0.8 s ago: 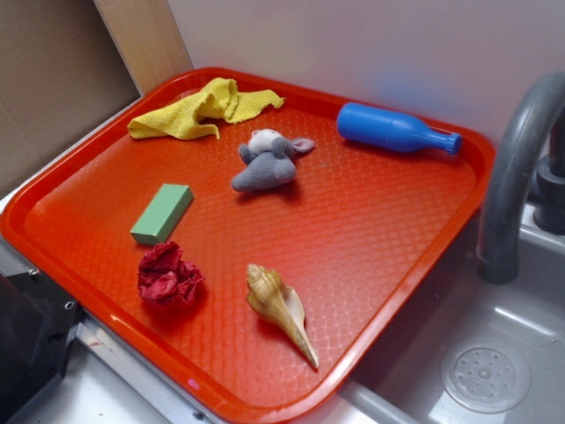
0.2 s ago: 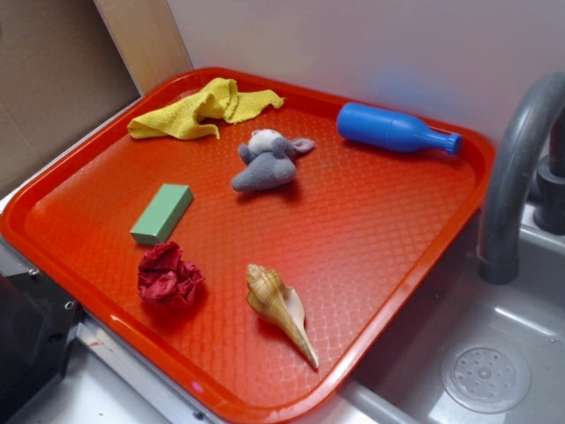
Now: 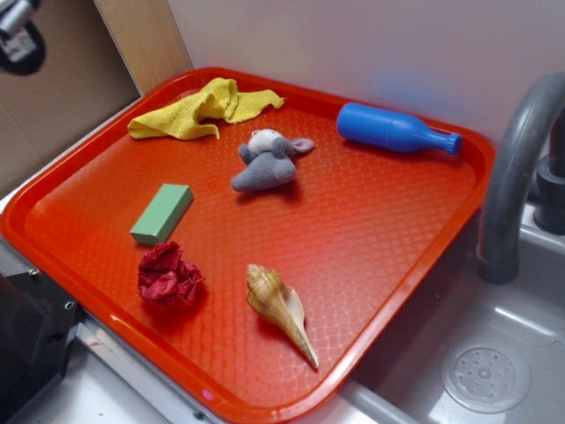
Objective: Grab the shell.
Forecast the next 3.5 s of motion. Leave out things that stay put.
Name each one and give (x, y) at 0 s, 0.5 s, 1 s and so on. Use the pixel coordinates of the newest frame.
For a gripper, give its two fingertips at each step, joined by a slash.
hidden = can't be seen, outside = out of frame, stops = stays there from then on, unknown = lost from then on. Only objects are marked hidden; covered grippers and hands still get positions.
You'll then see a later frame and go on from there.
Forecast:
tan spiral seashell: (281, 308) (281, 308) (281, 308) (281, 308) (275, 310) (249, 239) (210, 118) (179, 22)
robot's right gripper: outside/(21, 56) (85, 158)/(176, 142) (184, 238)/(276, 210) (246, 286)/(328, 256) (241, 345)/(316, 317) (258, 321)/(304, 307) (229, 161)/(272, 159) (174, 7)/(207, 19)

